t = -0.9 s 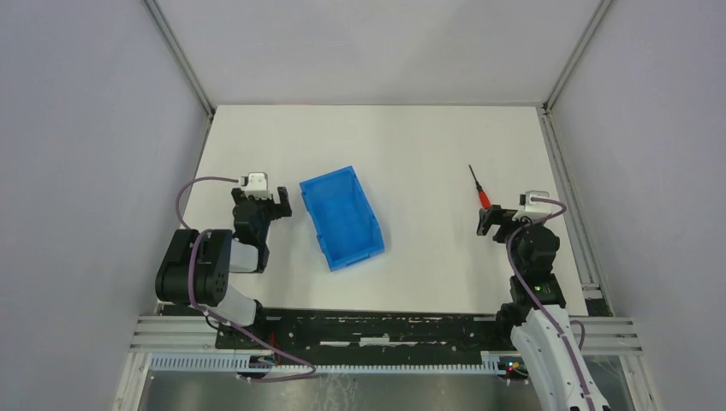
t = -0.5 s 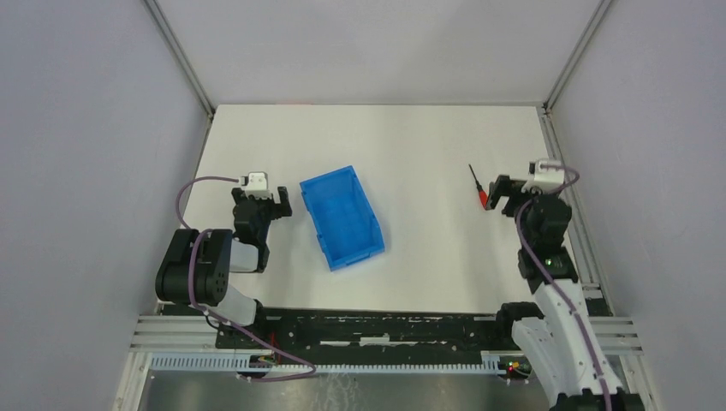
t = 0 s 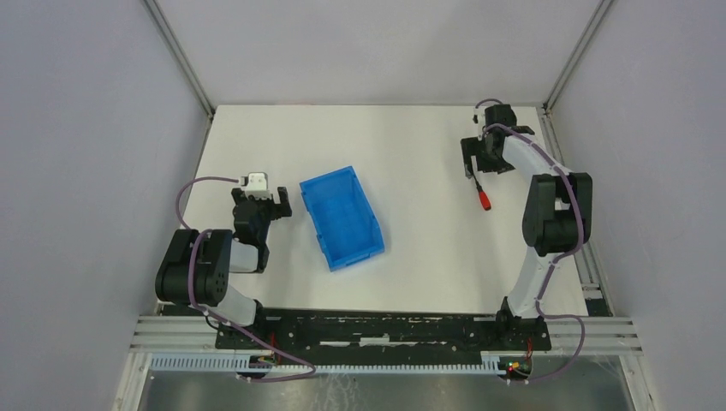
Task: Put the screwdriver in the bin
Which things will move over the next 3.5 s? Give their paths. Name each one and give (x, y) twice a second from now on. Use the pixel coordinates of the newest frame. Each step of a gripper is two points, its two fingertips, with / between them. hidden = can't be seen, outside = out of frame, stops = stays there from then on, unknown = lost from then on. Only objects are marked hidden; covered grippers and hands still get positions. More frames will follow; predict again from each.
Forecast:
red-handled screwdriver: (479, 187) (479, 187) (490, 159) (431, 162) (341, 204) (345, 228) stops
robot's right gripper: (470, 174)/(499, 170) (478, 190)/(484, 189) (492, 160)/(492, 160) (413, 163)/(413, 163) (346, 207)/(346, 207) (343, 228)/(347, 226) (337, 219)/(346, 214) (410, 155)/(445, 144)

